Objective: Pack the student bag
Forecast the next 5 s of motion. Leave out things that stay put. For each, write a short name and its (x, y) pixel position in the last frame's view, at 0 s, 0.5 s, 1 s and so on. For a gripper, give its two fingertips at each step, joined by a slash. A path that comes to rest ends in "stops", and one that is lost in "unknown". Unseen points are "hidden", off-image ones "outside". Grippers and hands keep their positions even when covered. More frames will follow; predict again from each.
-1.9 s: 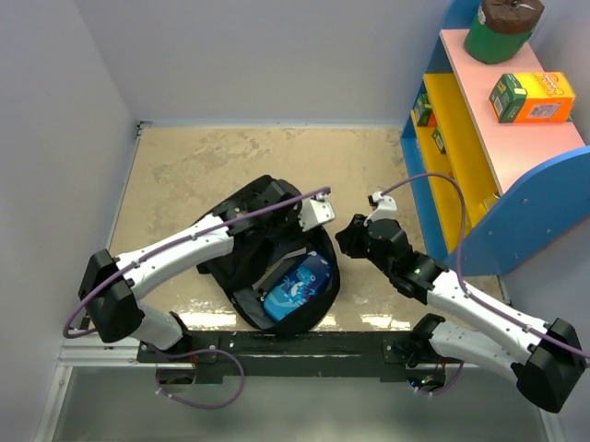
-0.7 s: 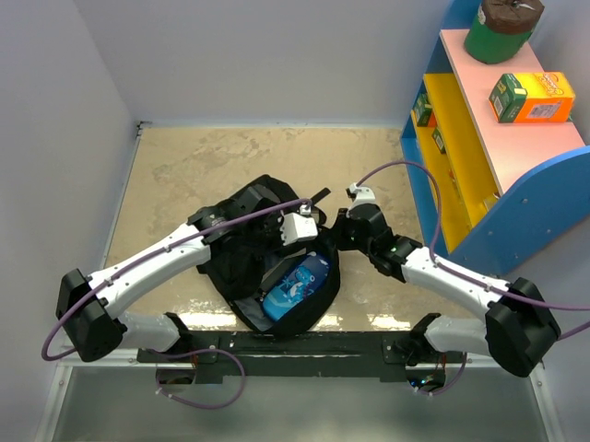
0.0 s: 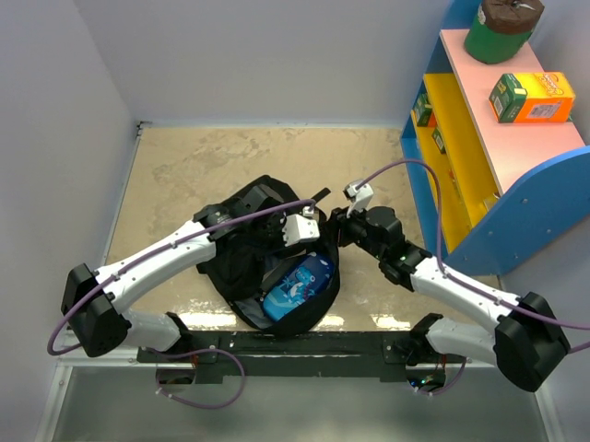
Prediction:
robot's left gripper: (277, 245)/(277, 246) (280, 245)/(280, 246) (284, 247)/(285, 248) (288, 236)/(291, 255) (283, 183)/(292, 213) (295, 200)/(296, 225) (317, 198)/(310, 223) (313, 218)/(307, 228) (311, 225)/(311, 225) stops
robot's right gripper: (319, 225)/(330, 220) (298, 227)/(307, 219) (297, 233)/(306, 226) (305, 238)/(305, 238) (314, 227)/(314, 227) (315, 237)/(322, 232) (329, 224)/(340, 212) (324, 230)/(331, 215) (316, 247)/(317, 232) (317, 258)/(315, 241) (313, 258)/(311, 247)

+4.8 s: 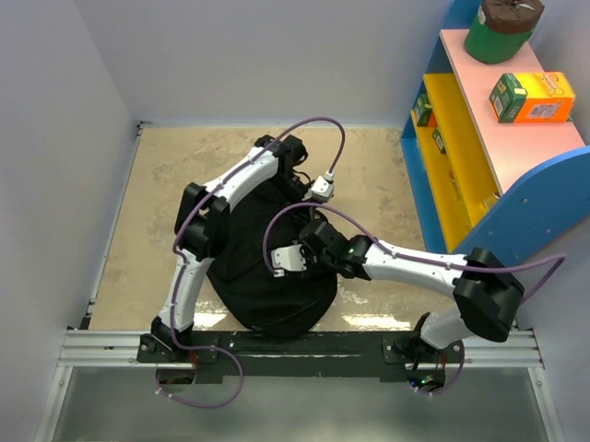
black backpack: (268, 258) (268, 258) (268, 258) (268, 258) (268, 260) (267, 262) (270, 262) (278, 262) (280, 255) (272, 251) (262, 253)
blue patterned pencil case: hidden hidden hidden hidden hidden hidden hidden (305, 297) (310, 288) (309, 280) hidden
robot's left gripper: (313, 224)/(313, 224) (311, 227)/(311, 227) (311, 225)/(311, 225) (314, 220)/(314, 220) (313, 206)/(313, 206) (308, 196)/(304, 216) (324, 220)/(311, 240) (324, 231)/(324, 232) (313, 208)/(313, 209) (297, 208)/(296, 210) (297, 194)/(292, 211)
robot's right gripper: (315, 260)/(313, 246) (311, 252)/(311, 252) (309, 244)/(309, 244) (317, 240)/(317, 240) (325, 238)/(325, 238) (322, 234)/(322, 234) (326, 234)/(326, 234) (329, 235)/(329, 235) (338, 229)/(338, 229) (335, 224)/(335, 224) (321, 211)/(321, 211)

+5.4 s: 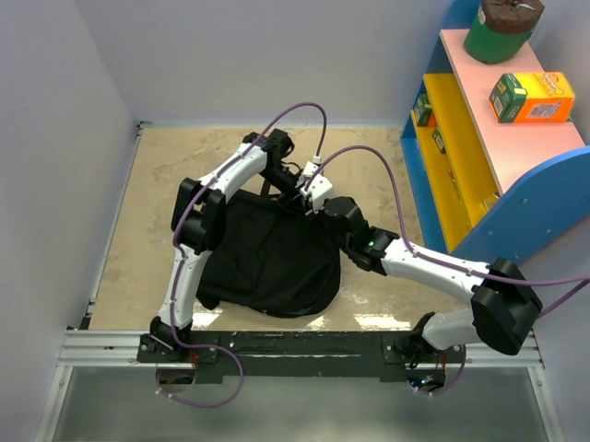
black backpack: (265, 254) (262, 251) (258, 252) (253, 258) (258, 256) (258, 256) (258, 256) (258, 255) (257, 252) (249, 250) (240, 250)
robot's left gripper: (309, 210)/(307, 216) (294, 200)/(293, 203) (275, 197)/(275, 200) (256, 197)/(255, 210) (311, 176)/(308, 197) (300, 184)/(297, 203) (314, 185)/(310, 204) (309, 197)/(308, 203) (299, 187)/(299, 188) (273, 183)/(273, 183) (243, 178)/(243, 178)
robot's right gripper: (319, 210)/(319, 210) (322, 199)/(322, 199) (331, 195)/(331, 195) (330, 200)/(330, 200) (324, 192)/(324, 192) (326, 196)/(326, 196) (325, 196)/(325, 196) (325, 197)/(325, 197) (330, 203)/(330, 203) (326, 217)/(326, 217) (309, 232)/(309, 232)

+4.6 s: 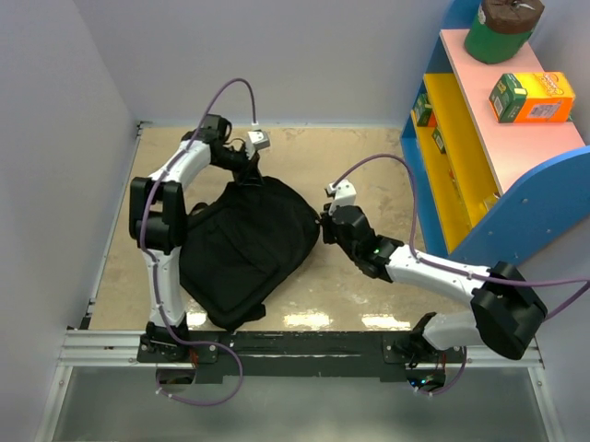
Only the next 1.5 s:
black backpack: (246, 250) (238, 250) (277, 267) (277, 268)
robot's left gripper: (263, 182)/(263, 183) (255, 183)/(256, 183) (338, 195)/(337, 217) (271, 149)/(286, 169)
robot's right gripper: (322, 221)/(322, 221) (310, 238)/(310, 238) (317, 239)/(345, 236) (312, 224)/(345, 220)

